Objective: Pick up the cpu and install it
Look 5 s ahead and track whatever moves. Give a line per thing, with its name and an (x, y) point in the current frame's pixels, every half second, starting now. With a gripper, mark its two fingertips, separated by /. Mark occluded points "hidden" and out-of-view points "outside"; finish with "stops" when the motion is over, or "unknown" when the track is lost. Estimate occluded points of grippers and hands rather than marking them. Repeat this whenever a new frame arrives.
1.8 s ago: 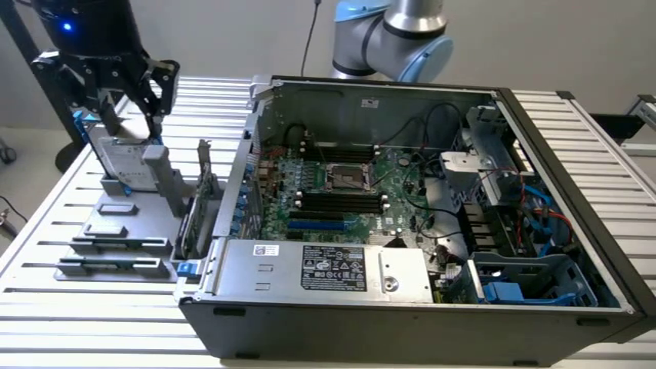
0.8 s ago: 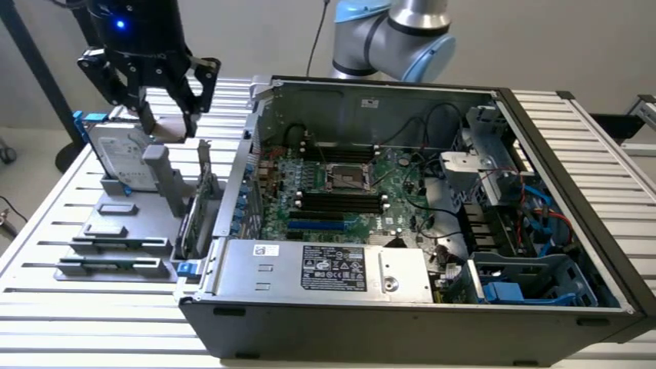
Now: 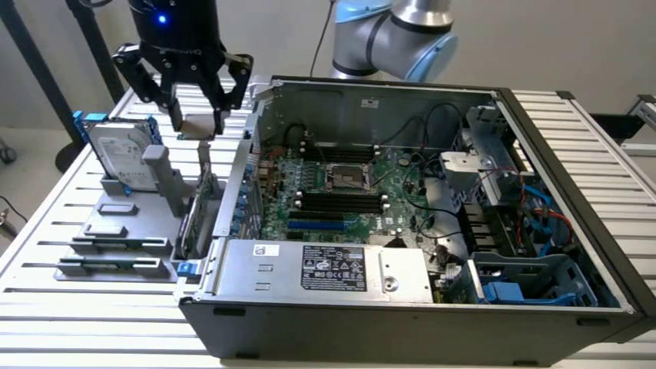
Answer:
silver CPU chip: (198, 126) (216, 125) (234, 123) (253, 122) (271, 121) (289, 119) (305, 118) (318, 118) (330, 120) (340, 123) (348, 125)
gripper: (218, 131)/(182, 128) (236, 129)/(199, 126) (253, 127)/(217, 124) (271, 126)/(235, 124) (289, 126)/(254, 123) (307, 124)/(272, 121) (321, 123)/(288, 120) (334, 122)/(302, 120) (345, 124)/(315, 121) (355, 127)/(325, 124) (362, 129)/(333, 127)

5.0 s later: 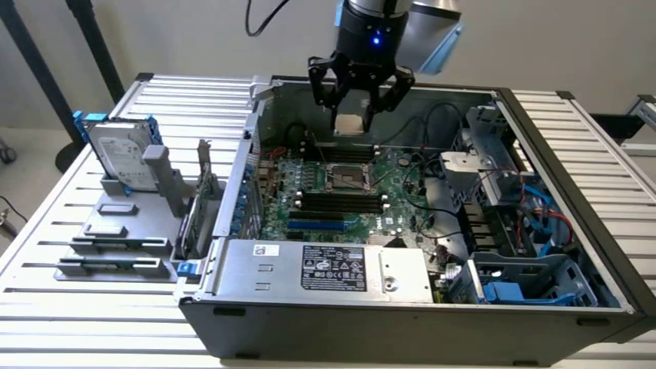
gripper: (362, 129)/(333, 127) (366, 131)/(337, 129) (366, 133)/(338, 131) (366, 135)/(338, 133) (366, 137)/(339, 134) stops

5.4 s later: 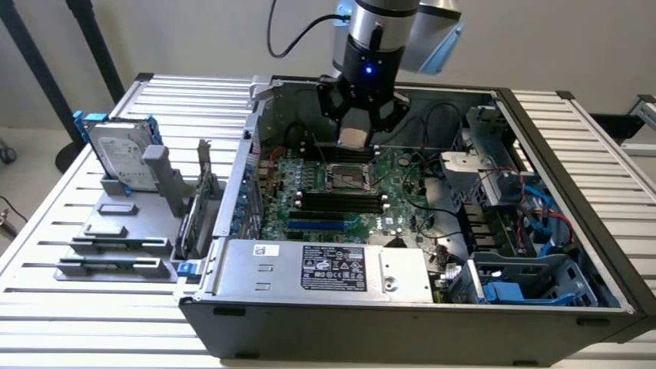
silver CPU chip: (353, 138) (353, 141) (353, 144) (353, 145) (353, 147) (353, 149) (353, 152) (353, 154) (353, 156) stops
gripper: (365, 144)/(339, 137) (365, 147)/(340, 139) (365, 149)/(341, 140) (365, 152)/(342, 141) (365, 154)/(343, 143) (365, 157)/(344, 144) (365, 160)/(346, 146) (365, 163)/(347, 148) (364, 165)/(349, 149) stops

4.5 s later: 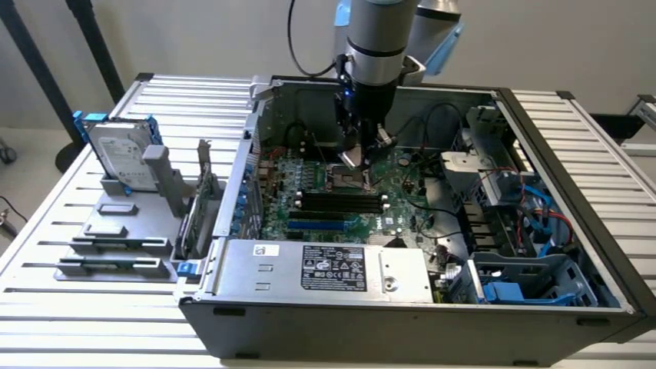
silver CPU chip: (354, 158) (354, 159) (355, 161) (355, 162) (356, 164) (354, 164) (352, 165) (352, 166) (351, 167) stops
gripper: (364, 168)/(350, 151) (363, 170)/(352, 152) (363, 172)/(353, 154) (363, 174)/(355, 155) (362, 175)/(356, 156) (358, 175)/(354, 156) (356, 175)/(352, 156) (355, 177)/(352, 158) (352, 178)/(351, 159) stops

